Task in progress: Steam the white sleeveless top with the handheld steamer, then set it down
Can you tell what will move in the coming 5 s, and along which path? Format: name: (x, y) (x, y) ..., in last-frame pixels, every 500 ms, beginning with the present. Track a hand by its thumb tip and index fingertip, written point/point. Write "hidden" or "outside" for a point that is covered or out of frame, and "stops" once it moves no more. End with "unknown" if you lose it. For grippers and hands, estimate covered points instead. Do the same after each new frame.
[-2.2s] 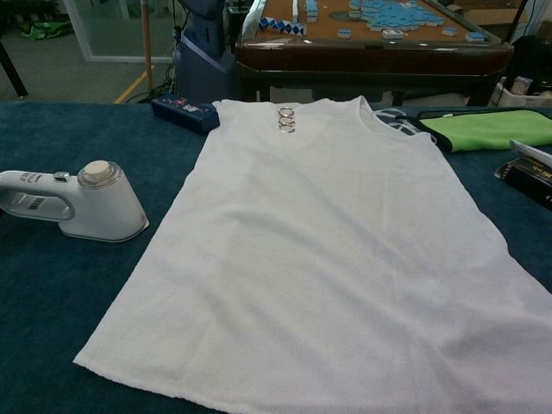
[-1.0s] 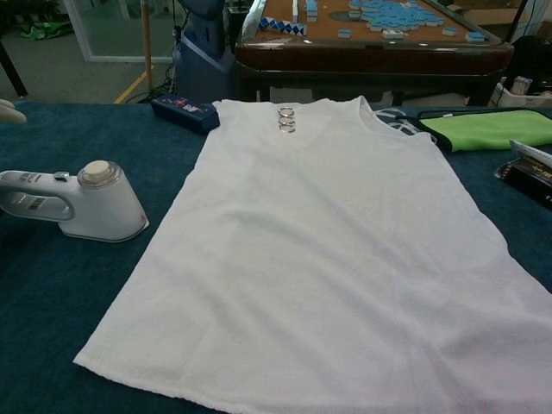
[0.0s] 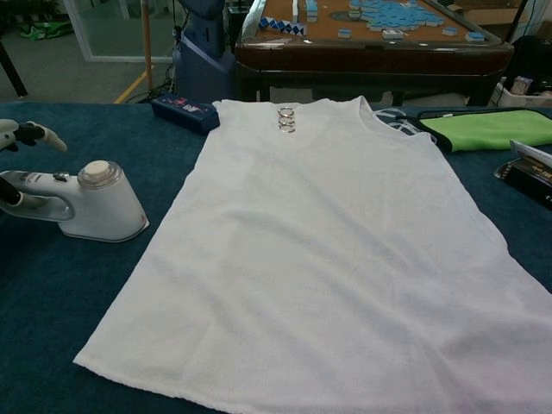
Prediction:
white handheld steamer: (78, 202) (80, 201) (83, 201) (89, 194) (103, 175) (144, 170) (198, 193) (231, 213) (239, 220) (221, 213) (220, 217)
left robot hand: (47, 202)/(66, 149) (60, 205)/(72, 167) (73, 207)/(77, 175) (81, 200)/(82, 170) (93, 181)/(93, 151) (131, 175)/(130, 141) (184, 191)/(185, 158) (218, 207)/(220, 176) (226, 214)/(228, 185) (209, 208)/(210, 180) (208, 212)/(209, 183)
right robot hand: outside outside outside outside outside outside (534, 244)/(456, 198) (500, 275)/(414, 254) (482, 304)/(406, 275) (471, 319)/(402, 281) (471, 321)/(402, 282)

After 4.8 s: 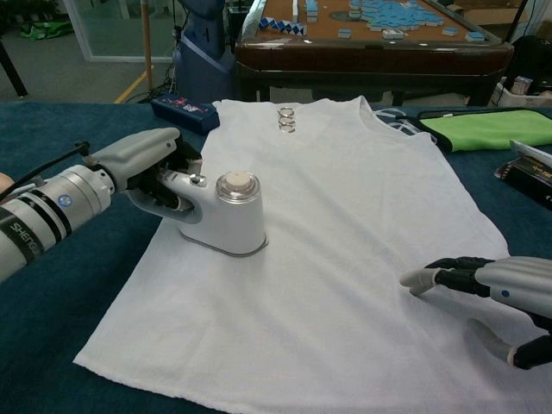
white handheld steamer: (204, 210) (244, 226) (229, 220) (181, 205) (166, 187) (205, 184) (229, 202) (202, 190) (155, 176) (108, 159) (99, 164)
left robot hand: (192, 206)/(194, 178) (231, 222)/(232, 192) (217, 216)/(217, 187) (170, 202)/(170, 174) (156, 185)/(154, 155) (192, 180)/(192, 151) (216, 196)/(217, 168) (192, 186)/(190, 159) (146, 174)/(144, 145) (98, 161)/(94, 131) (93, 164)/(88, 135)
right robot hand: (468, 320)/(400, 281) (474, 322)/(405, 282) (470, 324)/(401, 284) (464, 325)/(395, 286) (464, 324)/(395, 285) (467, 321)/(398, 282) (468, 324)/(400, 284) (463, 329)/(396, 286) (466, 313)/(397, 268) (481, 267)/(408, 218) (509, 230)/(434, 177)

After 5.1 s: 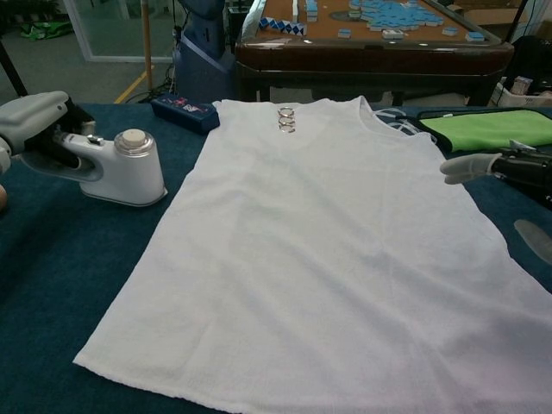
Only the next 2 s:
white handheld steamer: (99, 166) (101, 170) (90, 175) stops
left robot hand: (94, 166)/(89, 136) (95, 172)/(109, 133) (84, 179)/(94, 103) (72, 184)/(85, 108) (47, 174)/(59, 85)
right robot hand: (516, 223)/(440, 169) (519, 217)/(444, 163) (518, 216)/(443, 160) (525, 212)/(450, 156) (550, 183)/(508, 116)

